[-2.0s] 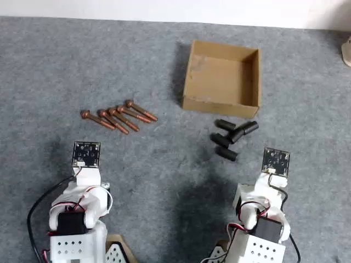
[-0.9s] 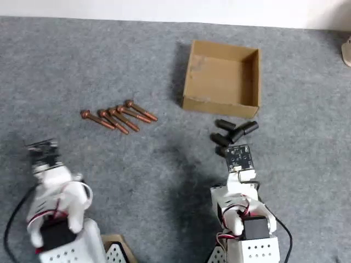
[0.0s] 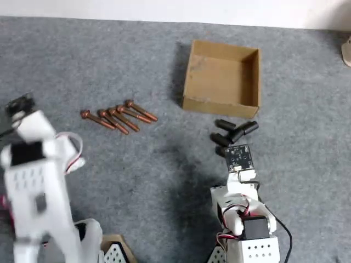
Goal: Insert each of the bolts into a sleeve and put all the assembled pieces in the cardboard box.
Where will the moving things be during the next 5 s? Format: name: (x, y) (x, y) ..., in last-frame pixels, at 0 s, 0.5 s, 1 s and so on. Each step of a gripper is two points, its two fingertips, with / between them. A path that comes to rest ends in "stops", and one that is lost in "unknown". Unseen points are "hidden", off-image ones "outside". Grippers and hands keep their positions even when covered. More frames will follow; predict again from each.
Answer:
copper bolt: (97, 119) (97, 119) (97, 119) (95, 117) (94, 121) (88, 142) (86, 163) (90, 172) (100, 165) (103, 163) (104, 160)
left gripper: (54, 156)/(71, 146) (80, 137)/(97, 125) (88, 126)/(104, 112) (91, 121)/(101, 111) (91, 124)/(96, 118) (85, 144)/(91, 139) (83, 165)/(88, 159) (87, 174)/(93, 169) (96, 167)/(103, 161) (99, 164)/(105, 159) (100, 162)/(107, 157)
right gripper: (234, 188)/(229, 189) (234, 188)/(229, 189) (234, 188)/(229, 189) (234, 188)/(229, 189) (234, 188)/(228, 189) (232, 188)/(226, 189) (220, 190)/(215, 192) (224, 184)/(214, 187) (231, 170)/(211, 175) (231, 157)/(215, 169) (231, 149)/(221, 161)

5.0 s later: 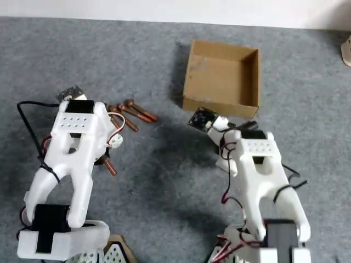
copper bolt: (104, 160) (104, 160) (108, 173) (121, 134) (146, 122) (163, 119) (169, 133) (169, 134) (179, 150) (191, 158) (208, 163)
black sleeve: (226, 153) hidden hidden (217, 151) (199, 153) (183, 157) (183, 157) (183, 158) (183, 160) (190, 156) (207, 159)
left gripper: (100, 162)/(107, 157) (100, 162)/(107, 157) (104, 174)/(110, 169) (117, 132)/(123, 127) (144, 122)/(151, 118) (161, 121)/(169, 117) (166, 133)/(174, 129) (166, 134)/(175, 130) (175, 150)/(185, 147) (181, 151)/(211, 163) (159, 140)/(206, 144)
right gripper: (231, 149)/(221, 161) (230, 150)/(224, 158) (228, 160)/(220, 167) (221, 148)/(211, 149) (204, 151)/(193, 155) (188, 155)/(177, 162) (188, 155)/(177, 162) (188, 156)/(177, 162) (189, 157)/(178, 163) (196, 154)/(185, 160) (211, 158)/(199, 162)

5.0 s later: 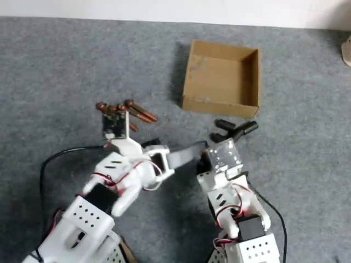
copper bolt: (208, 163) (222, 133) (235, 92) (243, 78) hidden hidden hidden hidden (250, 94) stops
black sleeve: (207, 159) (220, 131) (234, 89) (242, 73) hidden hidden hidden (249, 89) stops
left gripper: (159, 140)/(206, 144) (120, 142)/(162, 127) (115, 145)/(157, 129) (115, 145)/(157, 129) (115, 145)/(157, 130) (116, 146)/(158, 131) (116, 146)/(158, 131) (116, 146)/(158, 131) (116, 146)/(158, 131) (116, 146)/(158, 131) (116, 146)/(151, 133)
right gripper: (211, 158)/(199, 162) (226, 133)/(214, 136) (240, 93)/(229, 95) (250, 80)/(239, 81) (253, 88)/(242, 91) (252, 89)/(237, 101) (248, 100)/(234, 117) (236, 117)/(227, 137) (224, 130)/(219, 147) (224, 134)/(218, 146) (224, 136)/(217, 145)

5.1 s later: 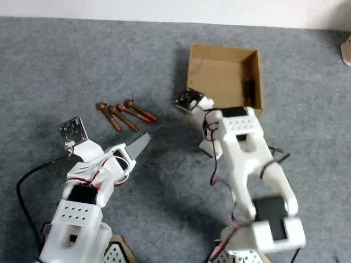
copper bolt: (109, 116) (109, 116) (109, 116) (109, 116) (109, 116) (109, 116) (109, 116) (109, 116) (106, 117) (109, 118) (121, 119)
black sleeve: hidden hidden (233, 166) hidden hidden hidden hidden hidden (236, 187) (228, 184) (214, 176)
left gripper: (116, 146)/(149, 134) (111, 148)/(135, 137) (89, 147)/(100, 135) (96, 134)/(109, 122) (97, 123)/(109, 112) (96, 119)/(108, 109) (100, 118)/(111, 109) (101, 119)/(112, 111) (101, 118)/(109, 113) (105, 119)/(112, 114) (115, 116)/(122, 111)
right gripper: (224, 136)/(217, 145) (238, 144)/(230, 152) (239, 163)/(228, 173) (242, 185)/(230, 195) (252, 177)/(238, 188) (250, 180)/(236, 191) (243, 192)/(230, 203) (243, 190)/(230, 202) (243, 182)/(229, 194) (234, 177)/(220, 187) (220, 170)/(206, 179)

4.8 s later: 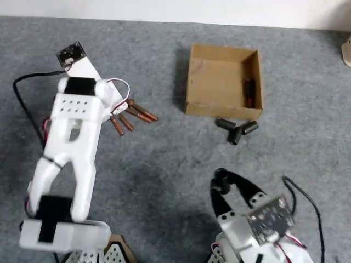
copper bolt: (112, 119) (134, 120) (152, 130) (169, 141) (172, 137) (172, 130) (173, 129) (175, 130) (177, 138) (179, 147) (177, 144)
black sleeve: (222, 181) (203, 170) (194, 167) (189, 165) (188, 165) (188, 165) (188, 165) (188, 165) (186, 168) (188, 168) (192, 164)
left gripper: (108, 119)/(115, 115) (127, 112)/(134, 106) (145, 121)/(154, 117) (164, 135)/(175, 132) (167, 131)/(179, 128) (167, 124)/(178, 119) (168, 123)/(179, 119) (169, 123)/(181, 119) (171, 132)/(183, 129) (173, 142)/(186, 140) (172, 151)/(204, 158)
right gripper: (228, 175)/(214, 184) (208, 164)/(195, 173) (199, 160)/(186, 170) (194, 159)/(180, 168) (192, 158)/(179, 168) (192, 158)/(179, 168) (192, 158)/(179, 168) (192, 158)/(179, 168) (191, 161)/(178, 171) (193, 161)/(180, 172) (197, 158)/(184, 168)

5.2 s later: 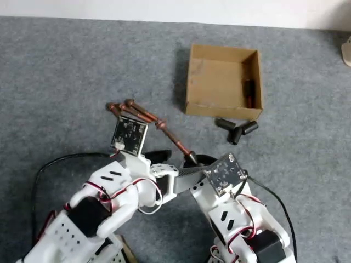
copper bolt: (175, 140) (179, 150) (188, 154) (197, 170) (201, 177) (201, 178) (201, 176) (200, 173) stops
black sleeve: (193, 162) (191, 162) (196, 161) (206, 180) hidden hidden hidden (213, 184) hidden hidden hidden
left gripper: (171, 153)/(215, 167) (141, 135)/(180, 137) (117, 143)/(155, 137) (119, 145)/(154, 138) (119, 146)/(154, 139) (125, 149)/(161, 143) (130, 151)/(165, 146) (131, 152)/(166, 147) (134, 160)/(170, 156) (138, 168)/(169, 157) (140, 170)/(163, 153)
right gripper: (198, 157)/(185, 167) (197, 157)/(184, 167) (201, 156)/(188, 165) (209, 176)/(200, 184) (214, 184)/(206, 192) (215, 184)/(208, 192) (218, 184)/(210, 190) (222, 183)/(212, 187) (241, 182)/(228, 185) (250, 182)/(236, 184) (252, 180)/(238, 181)

